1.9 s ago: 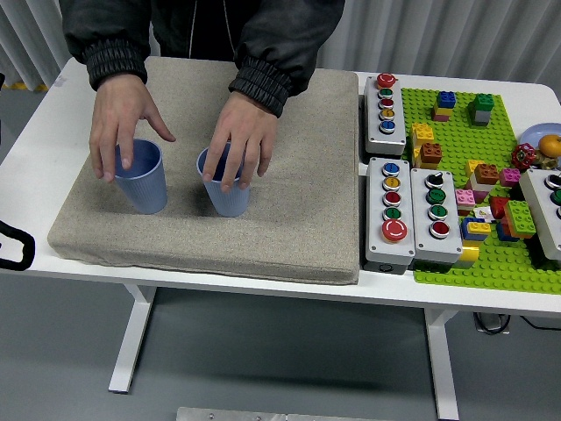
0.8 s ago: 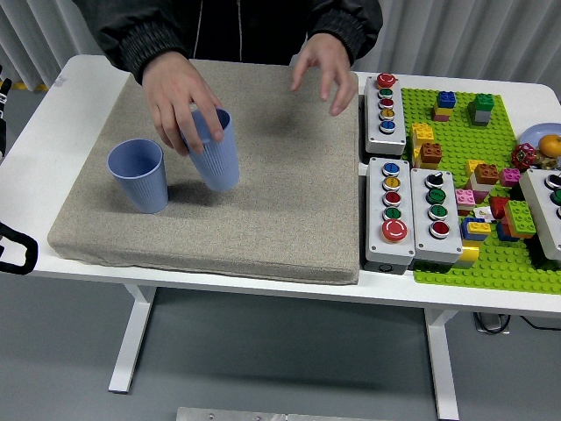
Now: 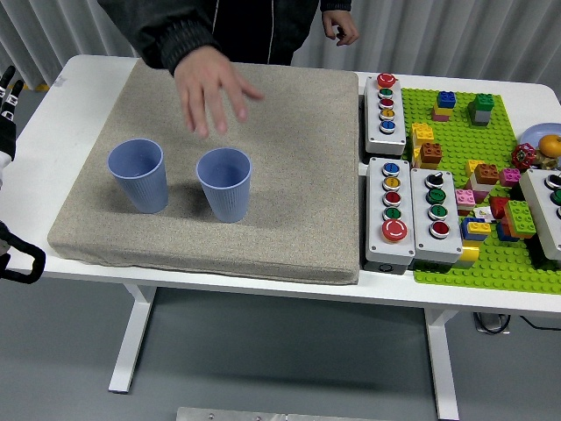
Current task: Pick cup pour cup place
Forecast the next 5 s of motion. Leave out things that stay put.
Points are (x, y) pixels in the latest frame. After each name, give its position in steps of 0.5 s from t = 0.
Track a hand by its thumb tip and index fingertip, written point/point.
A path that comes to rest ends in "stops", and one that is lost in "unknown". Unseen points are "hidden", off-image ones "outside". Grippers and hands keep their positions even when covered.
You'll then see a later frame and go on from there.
white and black robot hand: (0, 98)/(2, 68) (0, 125)/(4, 95) (34, 149)/(20, 141) (90, 178)/(55, 154) (128, 201)/(88, 162) (144, 203)/(103, 159) (152, 193)/(112, 154) (160, 189)/(119, 155) (165, 188)/(123, 157) (169, 186)/(126, 157) (169, 182)/(124, 155)

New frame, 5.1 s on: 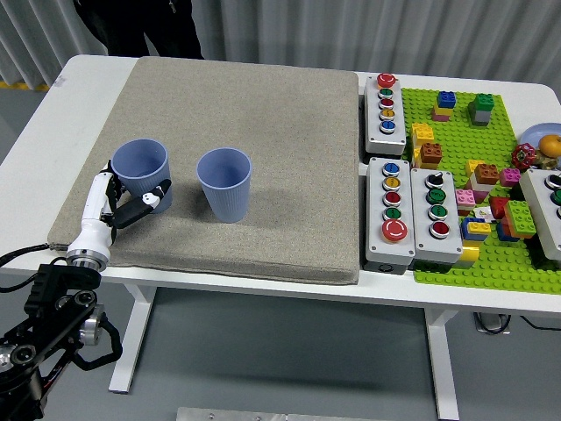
blue ribbed cup: (144, 175) (151, 176) (141, 141) (157, 113) (169, 110) (180, 119) (184, 129) (184, 136) (184, 136) (183, 131) (182, 125)
white and black robot hand: (168, 182)/(124, 154) (175, 180)/(131, 156) (168, 152)/(122, 120) (182, 139)/(142, 83) (190, 141)/(167, 77) (195, 151)/(186, 85) (196, 161)/(194, 96) (194, 165)/(195, 103) (192, 165)/(195, 105) (190, 160)/(194, 99) (188, 154)/(193, 92)

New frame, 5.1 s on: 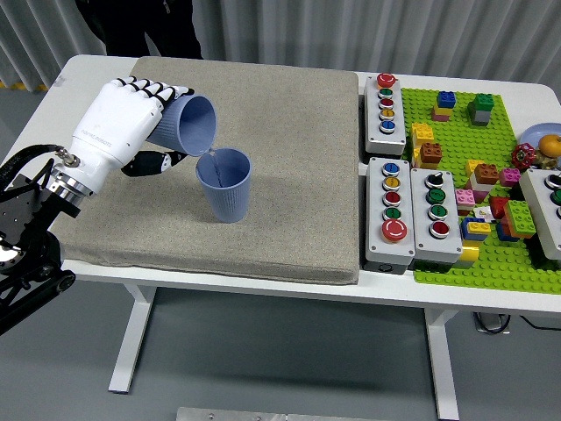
blue ribbed cup: (181, 124) (183, 125) (185, 127) (188, 128) (190, 128) (193, 129) (196, 126) (192, 134) stops
white and black robot hand: (188, 153)/(193, 91) (189, 155)/(195, 94) (191, 156)/(198, 95) (193, 156)/(201, 95) (194, 156)/(205, 96) (196, 156)/(208, 97) (198, 153)/(211, 95) (193, 161)/(209, 103) stops

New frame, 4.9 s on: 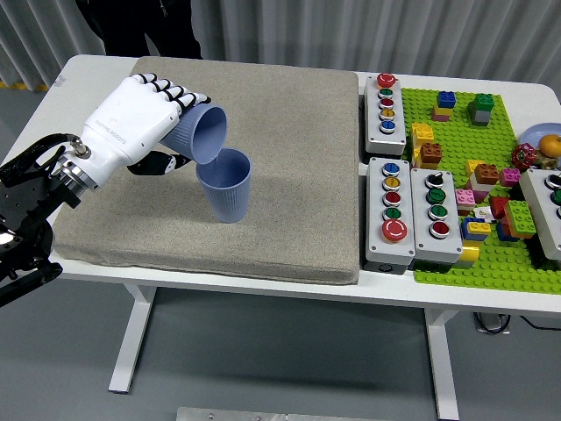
blue ribbed cup: (194, 132) (194, 131) (188, 118) (165, 72) (131, 106) (133, 157) (139, 177) (142, 177) stops
white and black robot hand: (194, 157)/(209, 100) (194, 157)/(209, 99) (189, 146)/(203, 85) (189, 106)/(161, 34) (158, 115)/(115, 81) (157, 156)/(113, 137) (163, 177)/(119, 158) (168, 179)/(122, 152) (170, 177)/(126, 144) (168, 177)/(122, 142) (156, 166)/(109, 135)

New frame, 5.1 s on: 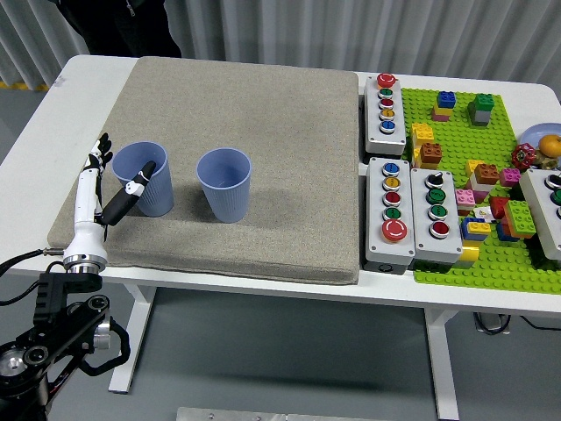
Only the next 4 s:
white and black robot hand: (153, 163)/(106, 134) (131, 145)/(89, 125) (50, 77)/(45, 81) (10, 74)/(5, 82) (0, 118)/(6, 72) (0, 121)/(0, 73) (0, 121)/(0, 73) (0, 113)/(0, 62) (0, 114)/(0, 62)

